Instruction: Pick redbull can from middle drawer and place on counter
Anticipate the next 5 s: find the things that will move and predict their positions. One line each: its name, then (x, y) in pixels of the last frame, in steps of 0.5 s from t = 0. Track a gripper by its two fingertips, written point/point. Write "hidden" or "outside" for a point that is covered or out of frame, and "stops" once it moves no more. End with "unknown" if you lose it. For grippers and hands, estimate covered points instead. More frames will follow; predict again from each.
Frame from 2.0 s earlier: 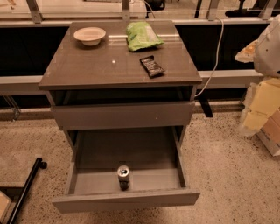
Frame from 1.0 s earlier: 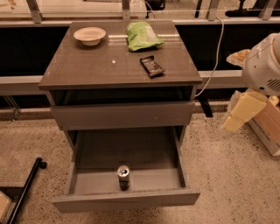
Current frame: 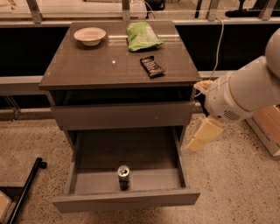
robot gripper with yellow fingers: (187, 150)/(195, 86) (165, 159)/(176, 100) (154, 163)/(165, 107) (146, 169)/(158, 118) (138, 175)/(150, 129) (131, 180)/(144, 138) (128, 182)/(141, 143) (124, 183)/(140, 145) (120, 186)/(135, 151) (116, 187)/(131, 157) (115, 182)/(126, 161)

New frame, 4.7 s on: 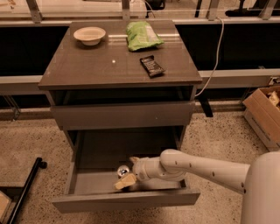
silver Red Bull can: (124, 178) (124, 173) (126, 167) (130, 160) (136, 140) (142, 113) (149, 87) (147, 88) (144, 85) (140, 66) (137, 45)
robot gripper with yellow fingers: (115, 187)/(130, 158) (115, 180)/(125, 162) (117, 171)/(125, 158) (122, 162)/(129, 150) (127, 142)/(134, 129) (133, 117)/(140, 102) (138, 91)/(146, 75) (136, 91)/(144, 76) (133, 87)/(141, 73) (129, 68)/(138, 56) (126, 47)/(135, 35)

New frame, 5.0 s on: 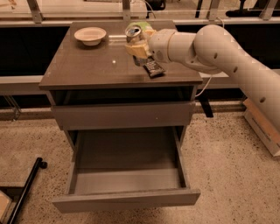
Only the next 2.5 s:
silver Red Bull can: (137, 45) (134, 41) (131, 43) (128, 46) stops
robot gripper with yellow fingers: (126, 47)/(135, 35) (124, 42)/(133, 32) (121, 43)/(129, 34) (119, 45)/(127, 37) (118, 47)/(128, 37) (117, 49)/(129, 37)

